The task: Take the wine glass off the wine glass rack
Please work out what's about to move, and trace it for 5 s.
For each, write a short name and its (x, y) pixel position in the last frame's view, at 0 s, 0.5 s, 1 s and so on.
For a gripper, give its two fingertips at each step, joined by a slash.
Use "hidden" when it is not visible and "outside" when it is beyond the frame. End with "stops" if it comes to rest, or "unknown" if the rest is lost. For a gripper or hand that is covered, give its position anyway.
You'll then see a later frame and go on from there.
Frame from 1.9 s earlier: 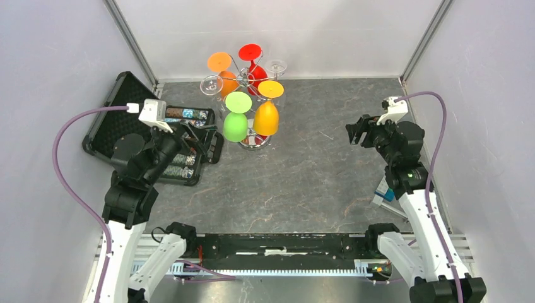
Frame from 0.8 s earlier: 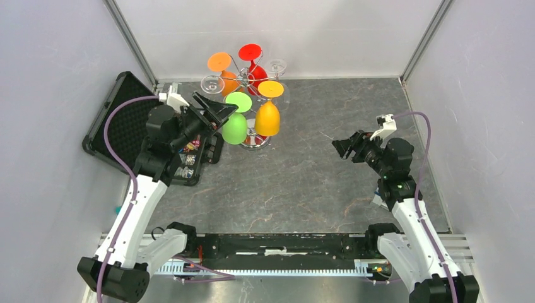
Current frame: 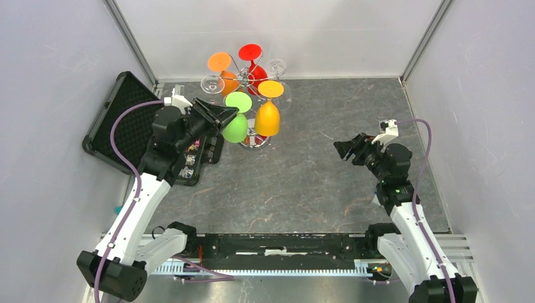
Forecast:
green wine glass: (237, 118) (237, 117) (236, 115) (235, 113) (231, 109) (236, 101) (246, 102) (248, 113) (253, 132) (259, 134) (264, 125)
robot's left gripper: (235, 112)/(237, 108) (239, 111)/(240, 108) (238, 109)/(239, 108) (236, 108)/(236, 108) (227, 103)/(227, 103) (235, 93)/(235, 93) (243, 98)/(243, 98) (241, 110)/(241, 110) (241, 131)/(241, 131) (251, 137)/(251, 137) (241, 122)/(241, 122)
robot's right gripper: (335, 142)/(348, 144) (336, 144)/(348, 145) (337, 144)/(350, 145) (338, 144)/(351, 146) (339, 144)/(352, 146) (338, 144)/(351, 146) (334, 144)/(348, 145) (331, 145)/(344, 146) (312, 162)/(320, 160) (293, 170)/(292, 161) (287, 165)/(284, 151)

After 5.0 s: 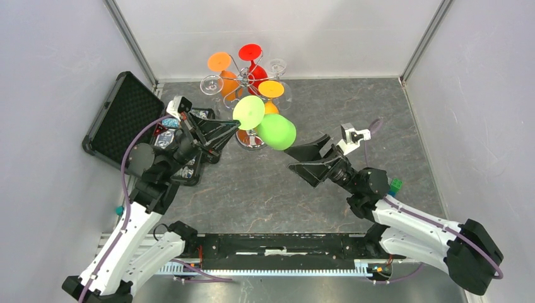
green wine glass: (265, 125) (262, 122) (258, 124) (255, 124) (266, 126) (317, 81) (336, 87) (331, 115) (324, 135) (322, 132) (318, 129)
robot's left gripper: (240, 120)/(240, 120) (233, 119)/(233, 119) (230, 121)/(230, 121) (228, 121)/(228, 121) (227, 118)/(223, 116) (237, 127)/(232, 115) (216, 127)/(234, 123) (215, 130)/(235, 128) (225, 133)/(244, 133) (222, 135)/(240, 135) (220, 138)/(238, 138)
robot's right gripper: (288, 164)/(285, 149) (287, 158)/(281, 144) (275, 152)/(271, 143) (273, 147)/(271, 141) (281, 144)/(281, 144) (318, 106)/(318, 106) (342, 109)/(342, 109) (330, 126)/(330, 126) (322, 143)/(322, 143) (321, 138)/(321, 137) (317, 129)/(325, 121)

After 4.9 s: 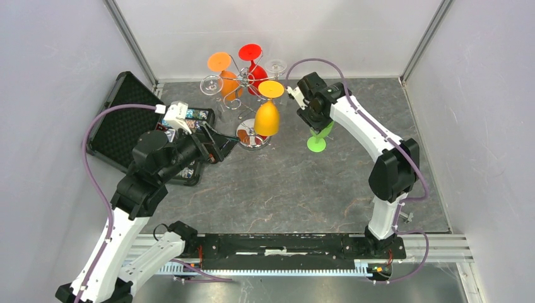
yellow-orange wine glass: (268, 109) (268, 109) (268, 109) (268, 109) (269, 108) (274, 104) (271, 98) (274, 96) (271, 101) (269, 96) (275, 92)
robot's left gripper: (220, 138)/(239, 138) (223, 135)/(241, 135) (242, 119)/(257, 115) (232, 118)/(248, 117) (225, 125)/(243, 125) (222, 126)/(240, 127) (221, 127)/(239, 127) (218, 126)/(236, 126) (217, 125)/(236, 125) (215, 125)/(234, 126) (212, 127)/(232, 127)
robot's right gripper: (318, 131)/(325, 125) (313, 118)/(326, 109) (300, 118)/(314, 117) (285, 94)/(291, 100) (278, 84)/(281, 91) (272, 84)/(273, 87) (274, 85)/(274, 85) (279, 82)/(279, 82) (277, 89)/(277, 89) (270, 84)/(270, 84) (275, 78)/(275, 78)

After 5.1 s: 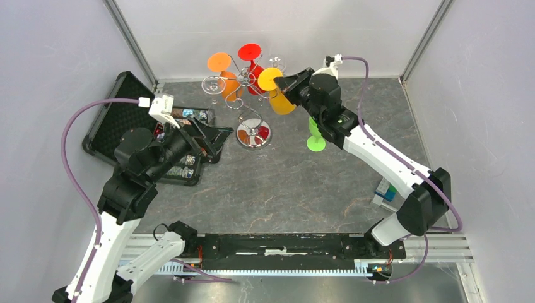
yellow-orange wine glass: (278, 91) (298, 98) (306, 106) (302, 113) (297, 118) (296, 119) (294, 120) (293, 120) (289, 119) (282, 112) (314, 119)
robot's left gripper: (212, 127)/(232, 127) (215, 128)/(234, 129) (247, 124)/(258, 122) (276, 111)/(276, 97) (274, 108)/(266, 100) (269, 115)/(265, 111) (269, 115)/(267, 112) (268, 115)/(267, 115) (268, 117)/(268, 117) (265, 112)/(265, 112) (305, 123)/(305, 123)
robot's right gripper: (278, 78)/(278, 78) (303, 88)/(303, 88) (322, 102)/(322, 102) (327, 113)/(327, 113) (332, 118)/(332, 118) (330, 118)/(330, 118) (330, 117)/(330, 117) (330, 117)/(330, 117) (329, 115)/(326, 116) (339, 117)/(342, 125) (365, 129)/(381, 136)

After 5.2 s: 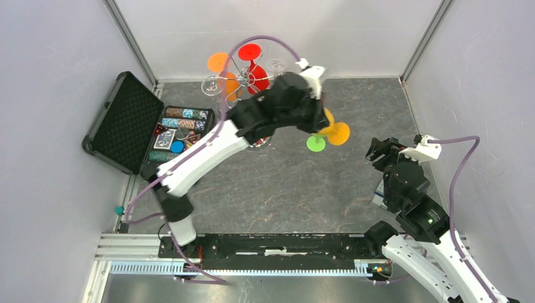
yellow-orange wine glass: (326, 122) (339, 134) (343, 136) (347, 137) (350, 138) (352, 139) (352, 139) (352, 139) (352, 140) (354, 138) (355, 132)
robot's left gripper: (328, 123)/(328, 123) (344, 141)/(344, 141) (348, 144)/(348, 144) (348, 144)/(348, 145) (348, 131)/(357, 147) (346, 123)/(360, 144) (311, 95)/(336, 114) (214, 87)/(243, 90) (209, 93)/(236, 93) (206, 93)/(234, 93) (196, 93)/(224, 90)
robot's right gripper: (374, 137)/(391, 145) (379, 157)/(397, 163) (377, 161)/(394, 166) (376, 162)/(394, 167) (376, 162)/(395, 167) (381, 156)/(402, 161) (363, 150)/(384, 154) (348, 125)/(372, 129) (362, 132)/(376, 135) (371, 128)/(371, 128) (364, 122)/(373, 123)

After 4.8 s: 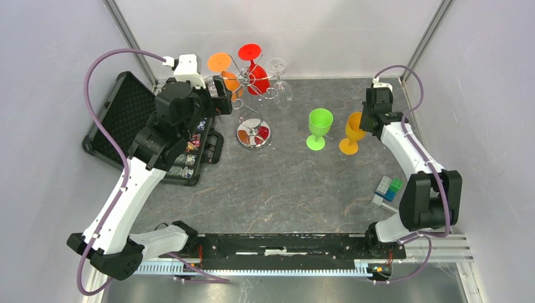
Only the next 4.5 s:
clear wine glass: (216, 100) (216, 100) (215, 100) (214, 100) (212, 100) (208, 98) (206, 95) (213, 90) (218, 94) (215, 113)
robot's left gripper: (201, 93)/(229, 91) (185, 94)/(210, 85) (197, 92)/(209, 83) (199, 91)/(208, 85) (202, 87)/(205, 85) (204, 84)/(204, 84) (204, 80)/(204, 80) (205, 70)/(205, 70) (216, 74)/(216, 74) (212, 94)/(212, 94)
robot's right gripper: (369, 125)/(369, 125) (365, 116)/(378, 118) (374, 117)/(389, 120) (374, 123)/(389, 126) (376, 121)/(390, 125) (376, 121)/(390, 125) (376, 123)/(390, 126) (369, 122)/(386, 126) (359, 121)/(379, 123) (330, 135)/(347, 128)

